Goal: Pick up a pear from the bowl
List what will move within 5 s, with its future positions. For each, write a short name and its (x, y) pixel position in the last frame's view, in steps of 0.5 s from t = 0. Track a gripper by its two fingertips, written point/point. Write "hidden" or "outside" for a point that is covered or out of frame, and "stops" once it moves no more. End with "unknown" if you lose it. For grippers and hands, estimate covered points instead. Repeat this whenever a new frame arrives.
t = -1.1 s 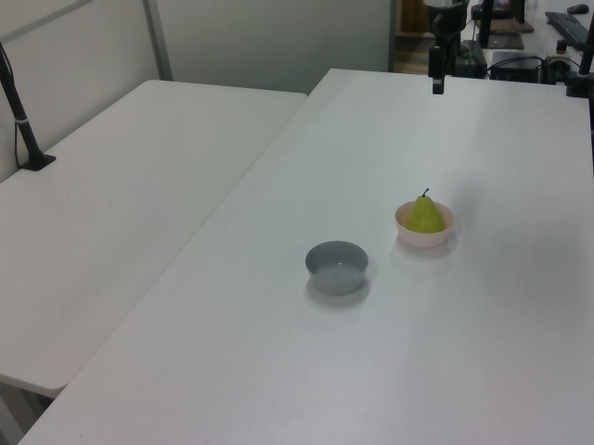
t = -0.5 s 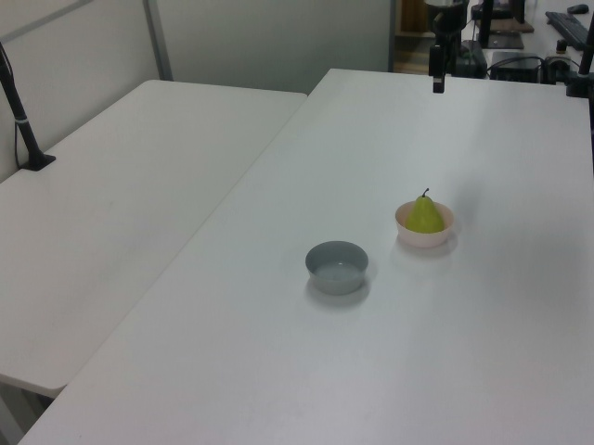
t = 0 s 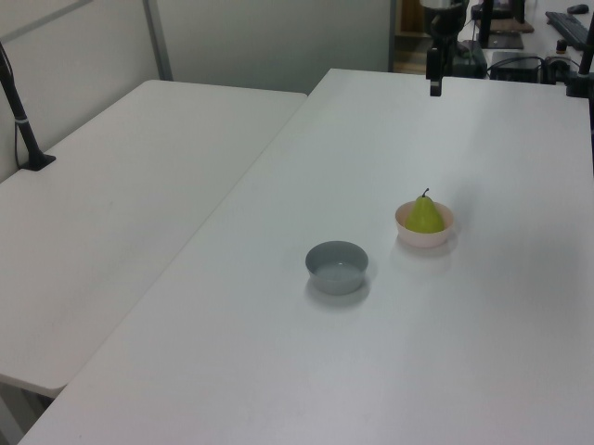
green pear: (425, 218) (425, 218) (425, 218) (425, 218) (425, 218) (425, 218) (423, 218) (427, 177) (434, 133) (432, 147) (431, 171)
gripper: (446, 78)/(436, 96) (423, 103)/(420, 124) (419, 118)/(420, 141) (428, 164)/(433, 188) (431, 192)/(437, 218) (425, 202)/(431, 228) (424, 209)/(429, 230) (425, 175)/(431, 195) (437, 128)/(437, 145) (438, 135)/(436, 151) (431, 161)/(431, 182)

